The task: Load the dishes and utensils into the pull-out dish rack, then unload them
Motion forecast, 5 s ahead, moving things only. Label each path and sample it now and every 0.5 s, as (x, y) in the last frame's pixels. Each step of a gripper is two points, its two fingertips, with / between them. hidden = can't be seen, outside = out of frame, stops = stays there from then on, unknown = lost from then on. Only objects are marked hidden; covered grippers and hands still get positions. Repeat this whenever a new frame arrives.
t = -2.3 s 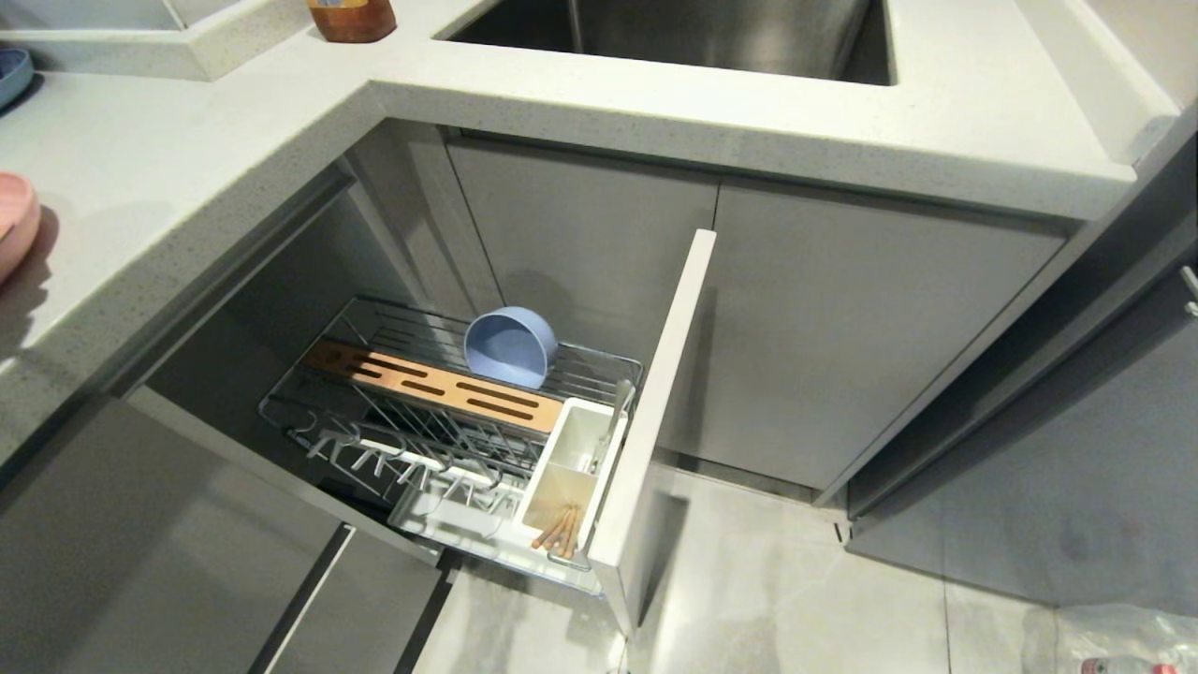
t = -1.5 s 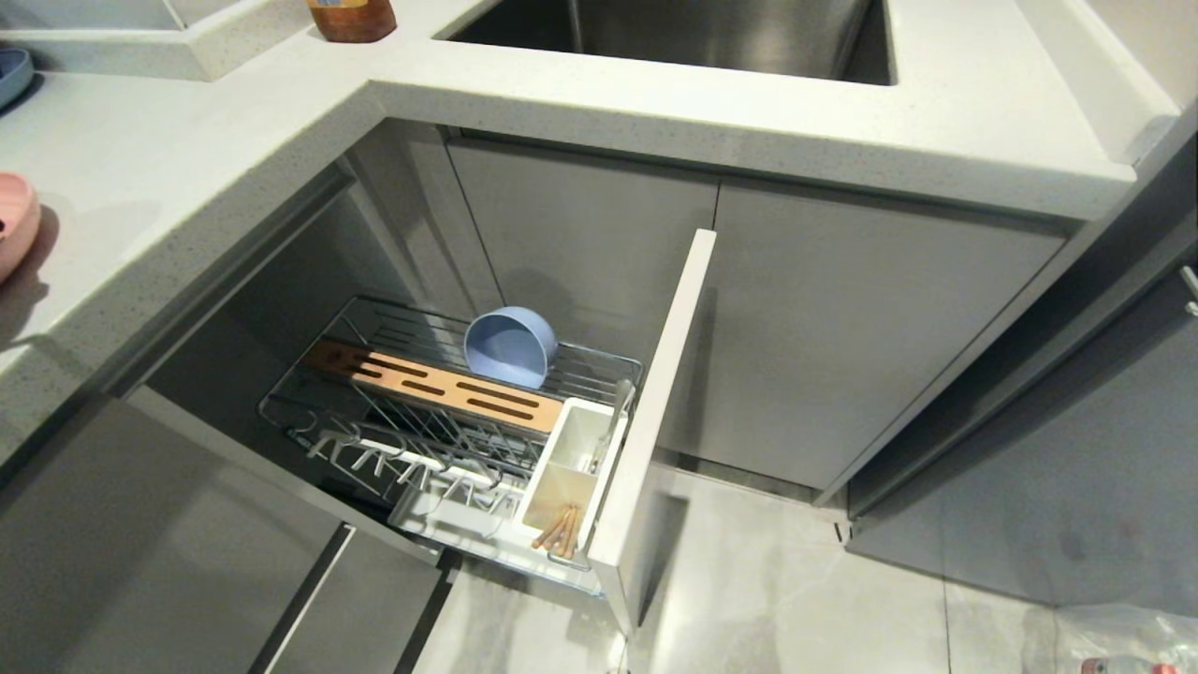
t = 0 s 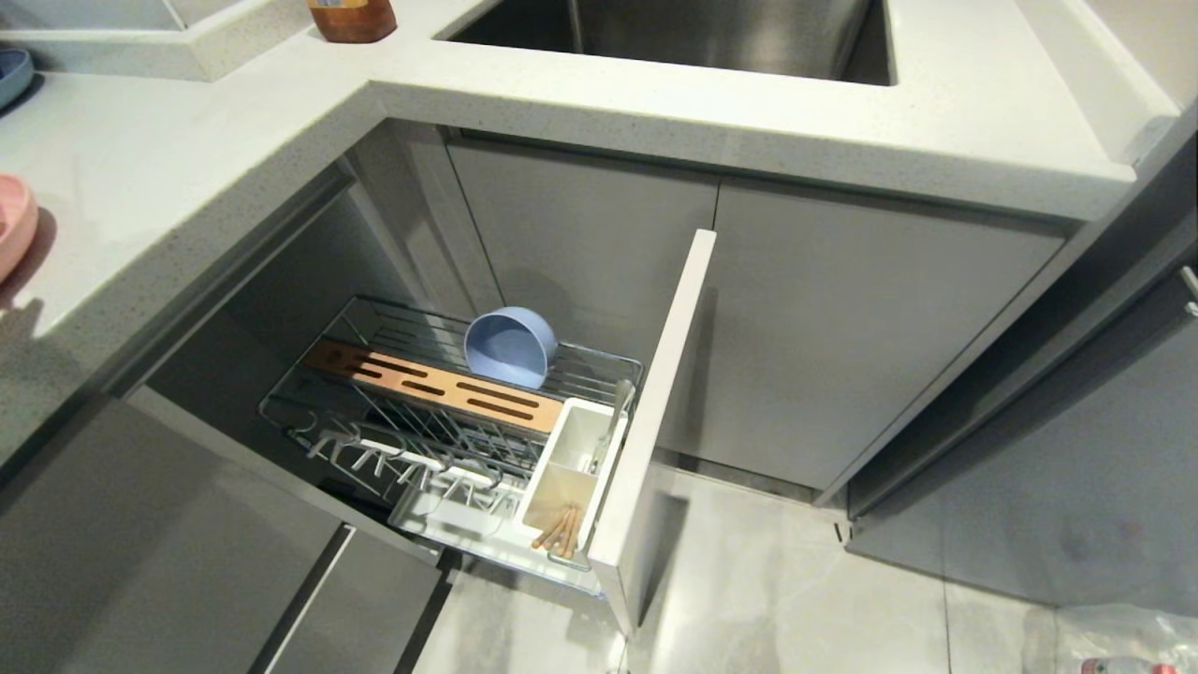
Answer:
wooden chopstick: hidden hidden (222, 340) (310, 426) (398, 512) (457, 533) (495, 525) (514, 522) (522, 522) stops
robot's left gripper: outside (92, 283)/(98, 277) (187, 440)/(191, 435) (287, 556)/(294, 551) (412, 563)/(420, 558) (459, 566)/(466, 562) (495, 545)/(502, 542) (511, 547)/(517, 544) (519, 550)/(525, 546) stops

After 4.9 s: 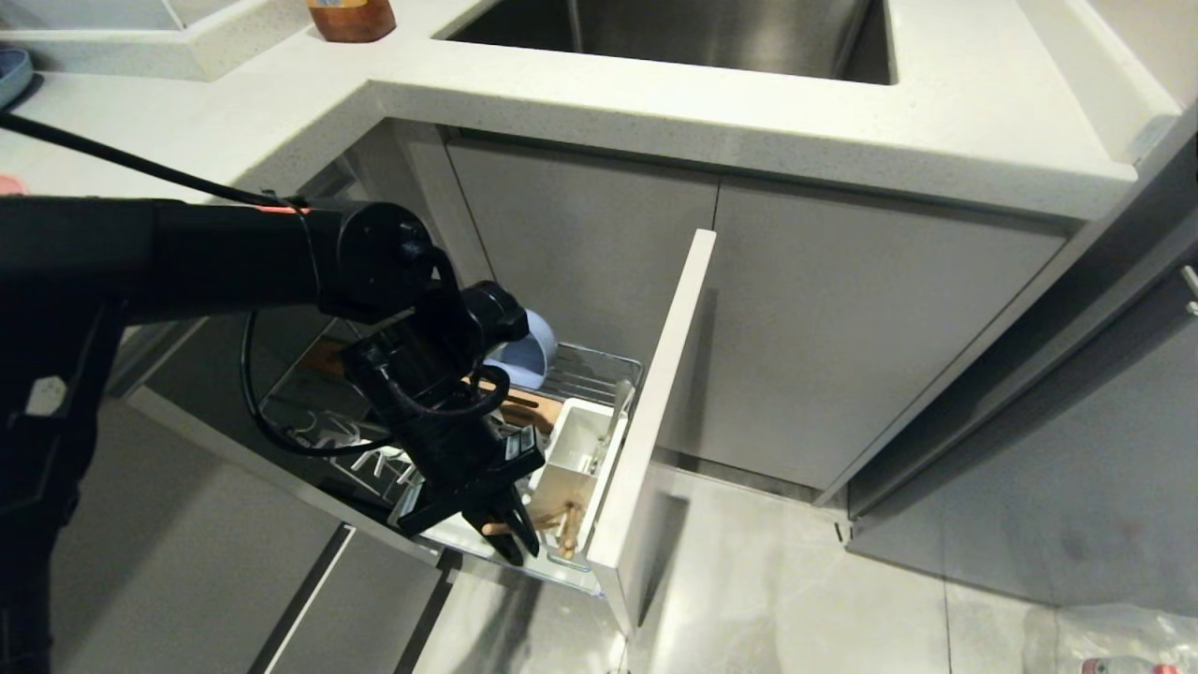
robot's left gripper: (521, 551)/(527, 548) (531, 548)/(537, 545) (528, 551)/(548, 540) (497, 556)/(570, 516) (452, 537)/(551, 478) (401, 506)/(454, 473) (215, 414)/(217, 413) outside outside outside outside

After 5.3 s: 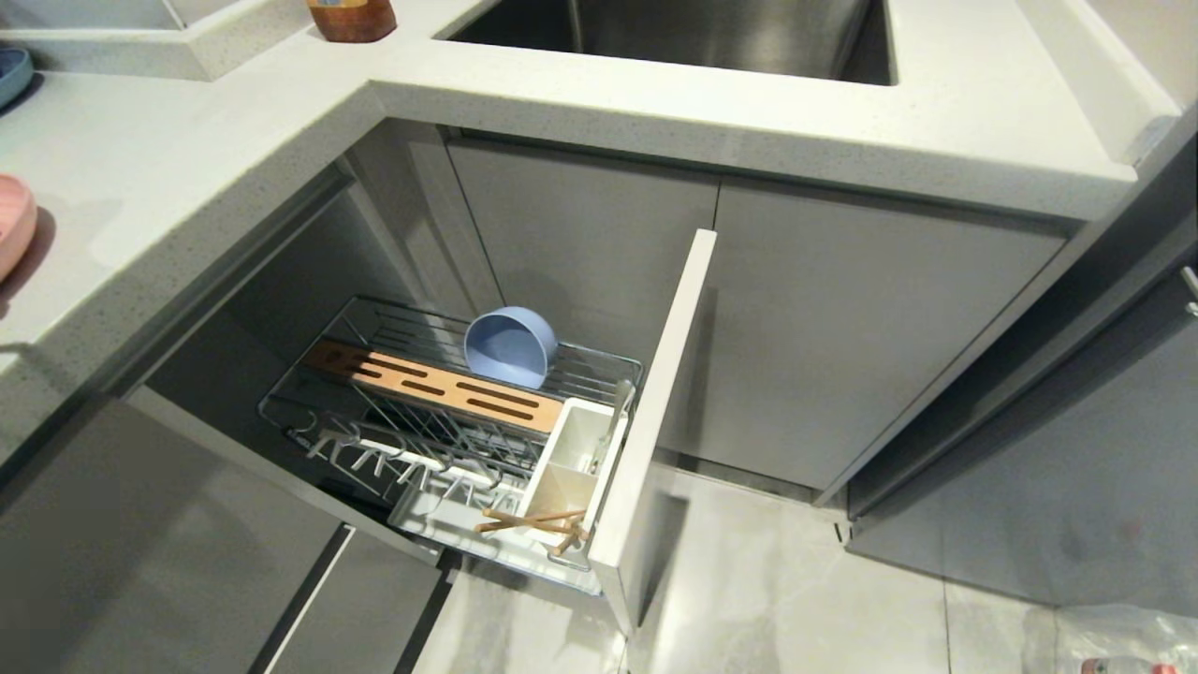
wooden chopstick: hidden hidden hidden hidden hidden hidden (389, 588) (423, 583) (466, 557) (470, 544) (461, 538)
robot's left gripper: outside outside outside outside (41, 246)/(47, 239) (246, 586)/(252, 584) outside (419, 627)/(427, 625) (471, 578)/(478, 575) (496, 561)/(503, 558) (466, 570)/(473, 567)

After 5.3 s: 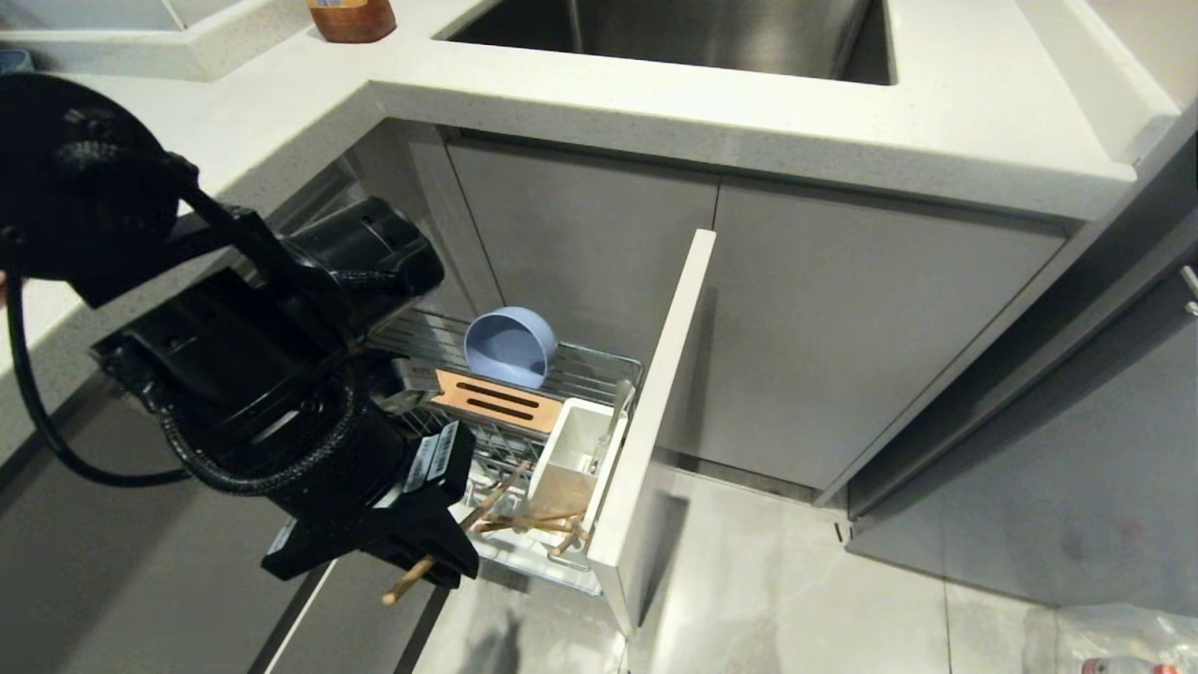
wooden chopstick: (455, 534) (462, 546) (469, 558) (502, 548) (535, 534) (549, 515) (545, 477) stops
robot's left gripper: (460, 566)/(467, 563) (453, 569)/(459, 566) (472, 597)/(479, 594) (508, 579)/(515, 576) (539, 560)/(544, 557) (552, 547)/(557, 544) (534, 551)/(578, 525) (505, 542)/(583, 493) (465, 511)/(530, 467) (362, 421)/(364, 420) (1, 248)/(3, 247)

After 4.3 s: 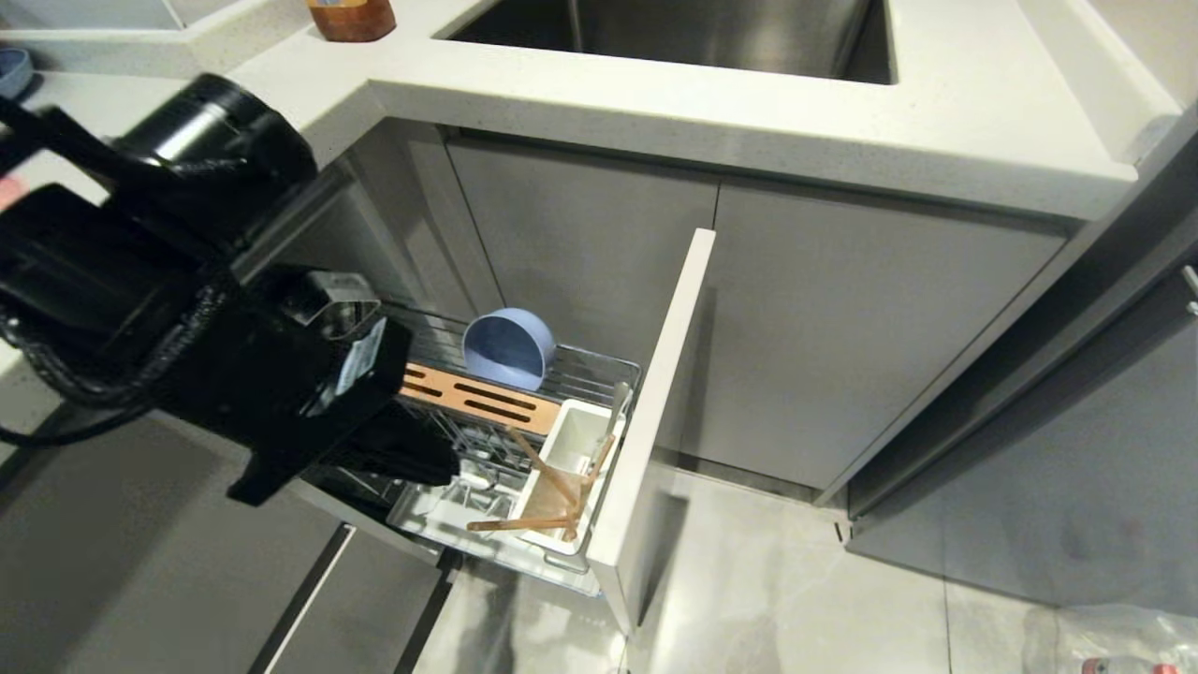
robot's left gripper: (444, 466)/(447, 464) (199, 327)/(202, 326) outside outside outside outside outside outside outside outside outside

